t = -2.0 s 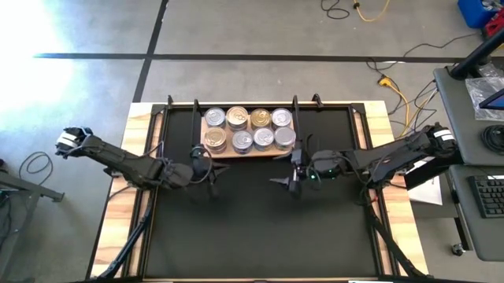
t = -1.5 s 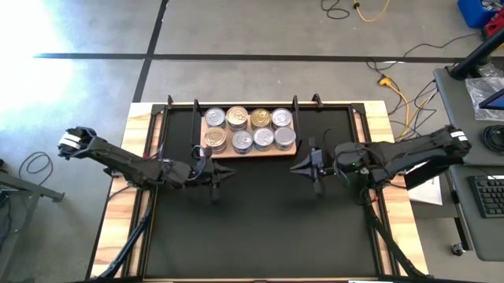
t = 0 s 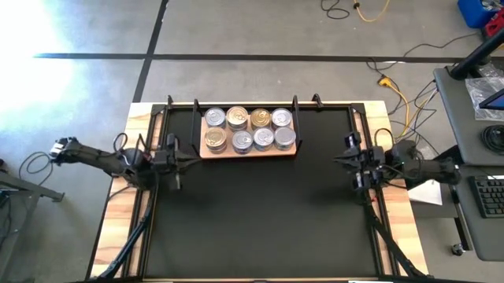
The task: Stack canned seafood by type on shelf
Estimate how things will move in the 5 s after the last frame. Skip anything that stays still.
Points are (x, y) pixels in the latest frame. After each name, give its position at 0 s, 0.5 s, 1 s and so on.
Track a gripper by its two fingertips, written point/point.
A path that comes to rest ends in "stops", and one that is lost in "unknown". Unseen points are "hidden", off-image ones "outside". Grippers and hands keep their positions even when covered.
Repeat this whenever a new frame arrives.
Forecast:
left gripper: (202, 160)/(202, 158) (199, 163)/(199, 162) (197, 167)/(197, 165) (197, 173)/(197, 171) (197, 178)/(197, 176) (200, 174)/(200, 172) stops
right gripper: (332, 159)/(332, 160) (325, 162)/(325, 164) (319, 165)/(319, 168) stops

